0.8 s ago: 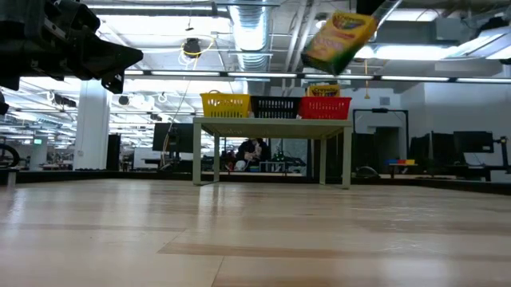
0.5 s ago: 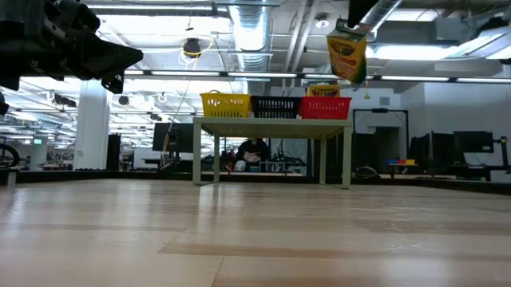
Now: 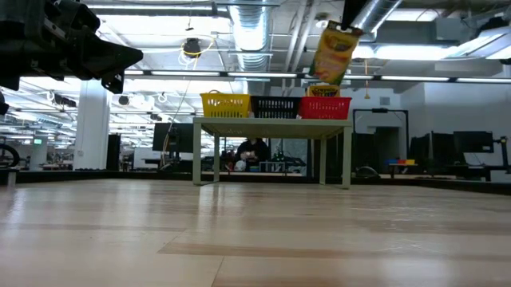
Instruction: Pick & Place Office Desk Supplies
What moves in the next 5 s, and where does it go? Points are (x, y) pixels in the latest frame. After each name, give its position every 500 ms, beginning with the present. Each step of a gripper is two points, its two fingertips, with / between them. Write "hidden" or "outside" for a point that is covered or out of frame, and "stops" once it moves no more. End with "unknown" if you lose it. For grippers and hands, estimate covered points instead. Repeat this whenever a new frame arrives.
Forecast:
yellow Crayola crayon box: (335, 53) (332, 66) (331, 70) (330, 72) (327, 75) (329, 81) (331, 87) (331, 93) (329, 96) (326, 96) (324, 96)
robot's right gripper: (341, 32)/(341, 32) (336, 47)/(336, 47) (335, 48)/(335, 48) (335, 49)/(335, 49) (332, 55)/(332, 55) (333, 63)/(333, 63) (330, 64)/(330, 64) (330, 72)/(330, 72) (328, 77)/(328, 77) (323, 81)/(323, 81) (321, 70)/(321, 67)

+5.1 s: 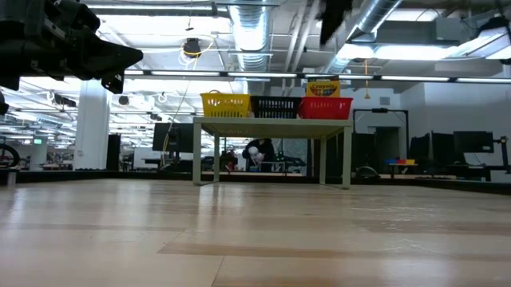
robot's right gripper: (320, 48)/(322, 46) outside outside (410, 16)/(410, 16) (413, 54)/(413, 54) (402, 78)/(401, 79) stops

